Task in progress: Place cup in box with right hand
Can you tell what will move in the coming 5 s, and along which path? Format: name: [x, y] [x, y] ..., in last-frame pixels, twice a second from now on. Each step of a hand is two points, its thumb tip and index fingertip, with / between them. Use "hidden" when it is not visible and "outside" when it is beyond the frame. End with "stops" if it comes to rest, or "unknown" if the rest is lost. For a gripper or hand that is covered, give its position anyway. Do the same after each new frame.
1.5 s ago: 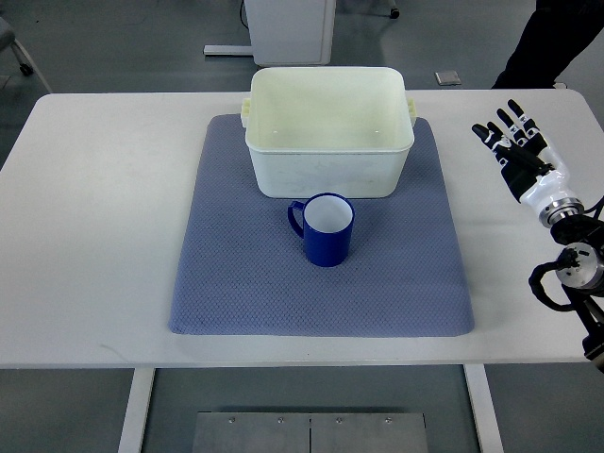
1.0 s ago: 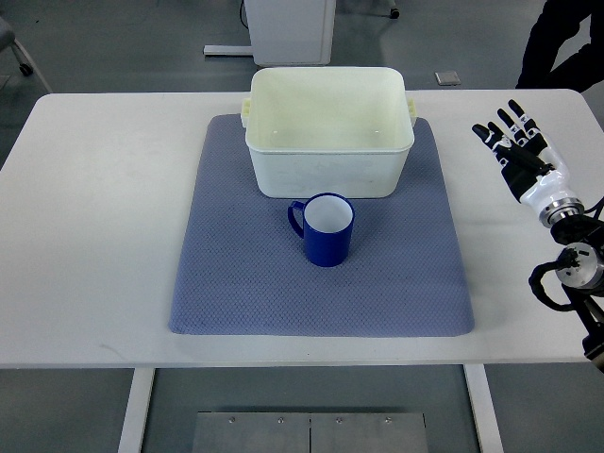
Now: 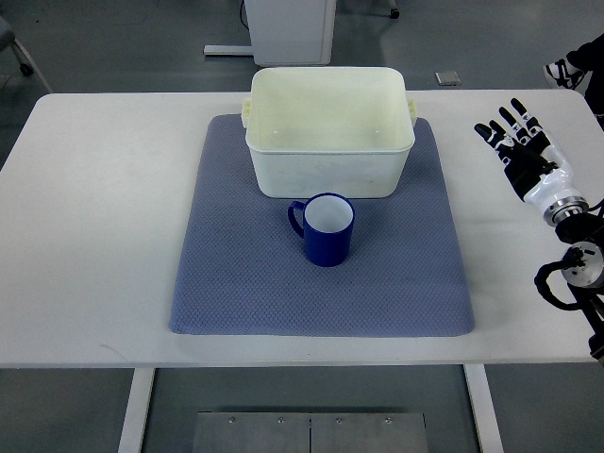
right robot hand: [499, 148]/[513, 99] [508, 148]/[522, 98] [516, 148]/[531, 97] [497, 118]/[517, 60] [457, 117]/[473, 46] [394, 174]/[393, 84] [363, 214]/[354, 122] [345, 235]/[335, 146] [326, 230]/[324, 146] [318, 233]/[322, 152] [315, 243]/[320, 160]

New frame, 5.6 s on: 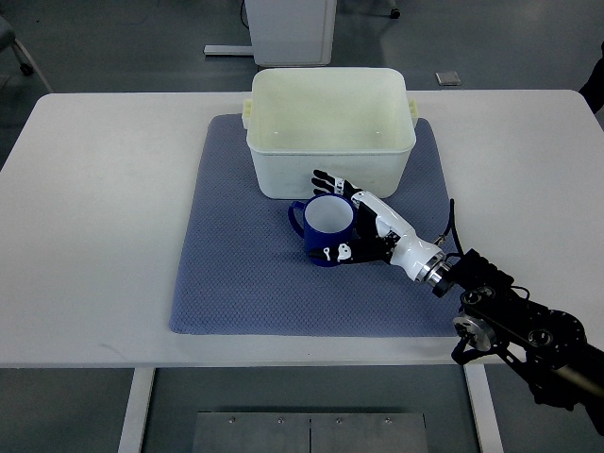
blue mug: [326, 229] [326, 229] [325, 236] [345, 219] [376, 173] [388, 106] [357, 75] [329, 91] [326, 124] [325, 150] [327, 150]
right robot hand: [309, 254]/[314, 172] [307, 253]/[311, 184] [306, 253]/[319, 202] [326, 240]/[343, 186] [356, 197]/[371, 136] [366, 132]/[382, 64] [334, 96]/[353, 35] [304, 107]/[323, 55] [304, 126]/[324, 67] [313, 130]/[339, 57] [370, 118]/[402, 55]

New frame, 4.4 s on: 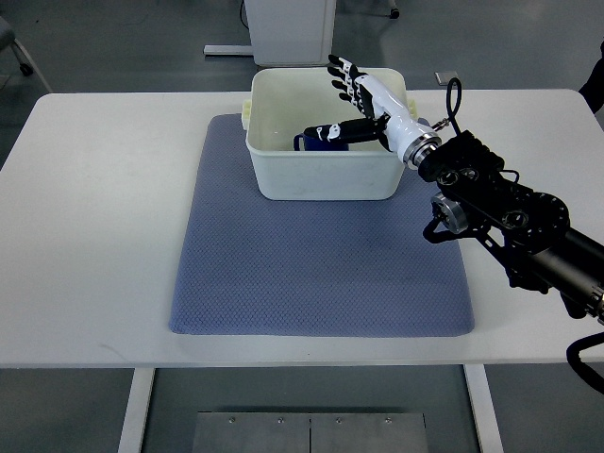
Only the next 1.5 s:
right robot hand: [305, 132]/[329, 58] [362, 120]/[393, 56] [418, 108]/[457, 54] [475, 95]/[520, 52]

